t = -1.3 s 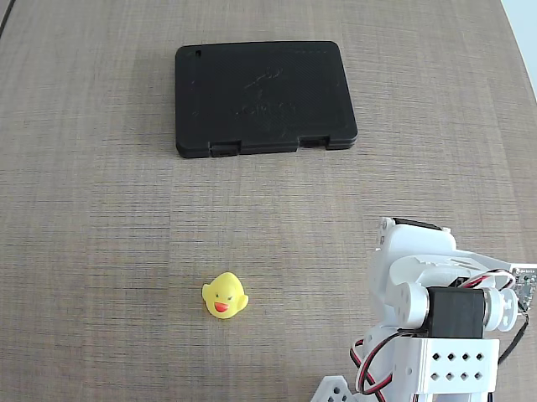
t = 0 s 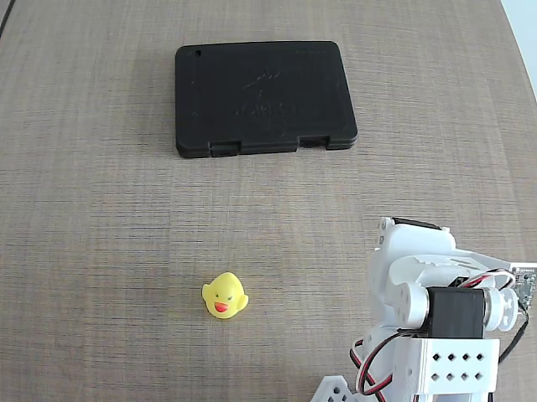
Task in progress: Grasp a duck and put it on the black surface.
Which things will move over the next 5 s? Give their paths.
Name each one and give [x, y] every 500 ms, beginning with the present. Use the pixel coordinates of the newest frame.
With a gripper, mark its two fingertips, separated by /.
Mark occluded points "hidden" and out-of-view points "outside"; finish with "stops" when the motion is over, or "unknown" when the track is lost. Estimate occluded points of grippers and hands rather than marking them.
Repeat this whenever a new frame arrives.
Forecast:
yellow rubber duck: [225, 296] [225, 296] [225, 296] [225, 296] hidden [225, 296] [225, 296] [229, 299] [235, 304] hidden [336, 121]
gripper: [385, 250]/[385, 250] [401, 177]/[401, 177] [294, 202]/[294, 202] [251, 262]/[215, 217] [241, 311]/[192, 271] [238, 321]/[188, 283] [235, 314]/[189, 275] [241, 313]/[212, 288] [242, 314]/[231, 304] [240, 307]/[231, 299] [306, 183]/[302, 169]

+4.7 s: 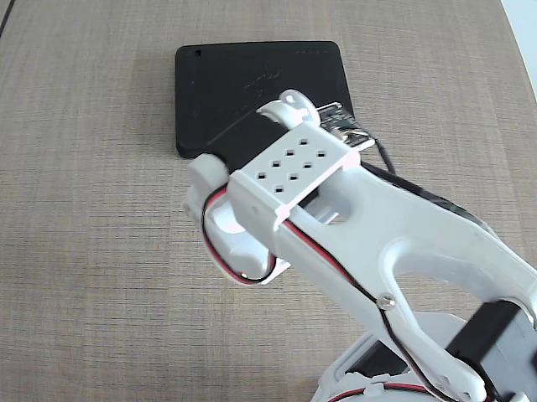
yellow rubber duck: hidden [336, 121] [297, 93] [271, 79] [262, 80] [253, 74] stops
gripper: [245, 269]/[236, 259] [341, 129]/[340, 114] [294, 89]/[293, 77] [278, 86]/[276, 75] [273, 89]/[272, 78] [272, 89]/[268, 53] [285, 112]/[280, 74] [422, 133]/[436, 91] [418, 167]/[419, 165] [405, 223]/[405, 222] [399, 247]/[399, 246]

